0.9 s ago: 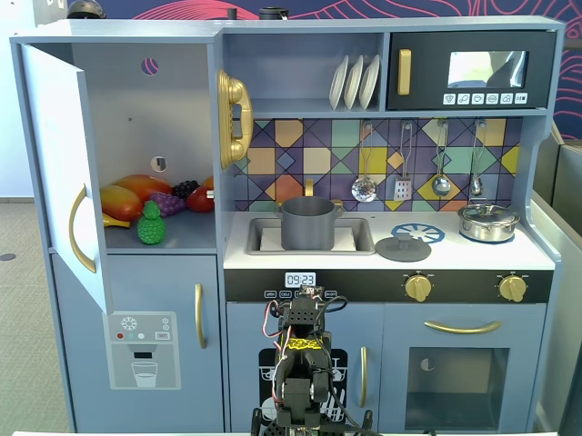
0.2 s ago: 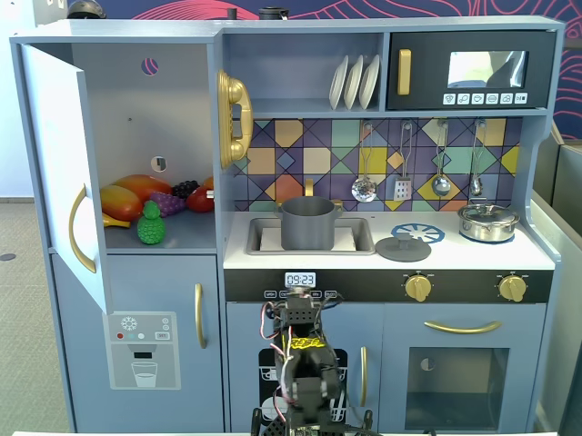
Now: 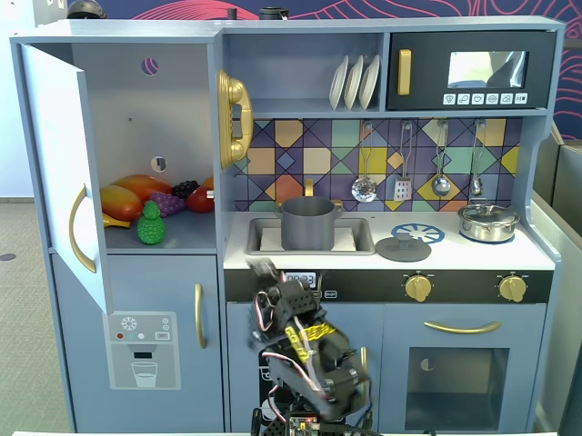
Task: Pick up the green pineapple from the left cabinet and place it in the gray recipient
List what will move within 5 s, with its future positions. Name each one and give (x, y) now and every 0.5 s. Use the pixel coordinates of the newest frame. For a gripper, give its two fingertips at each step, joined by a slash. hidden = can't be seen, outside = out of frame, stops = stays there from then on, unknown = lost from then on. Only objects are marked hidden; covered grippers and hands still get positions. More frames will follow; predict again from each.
green toy pineapple: (151, 224) (151, 224) (151, 224) (151, 224) (151, 224) (151, 224) (151, 224) (148, 223) (159, 216) (213, 195) (264, 171)
black robot gripper: (248, 338)/(253, 336) (176, 272)/(179, 270) (145, 255)/(150, 253) (142, 245)/(160, 238) (137, 239)/(163, 231) (131, 237)/(162, 228) (125, 235)/(158, 226) (126, 230)/(157, 223) (142, 226)/(171, 217) (193, 204)/(223, 198) (246, 171)/(278, 174)

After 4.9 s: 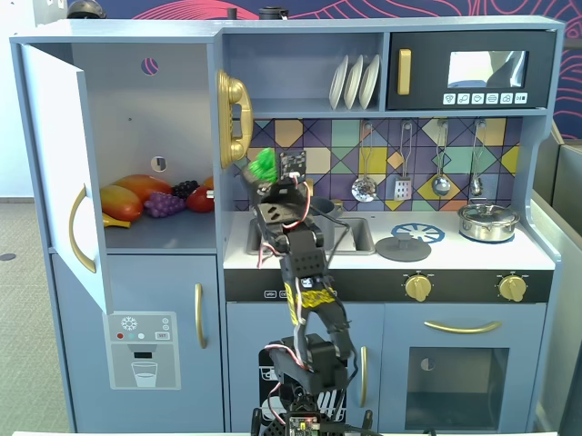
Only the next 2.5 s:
black robot gripper: (243, 170)/(275, 173) (259, 177)/(292, 179) (276, 184)/(310, 185) (293, 192)/(327, 192) (296, 238)/(322, 238) (299, 312)/(310, 312)

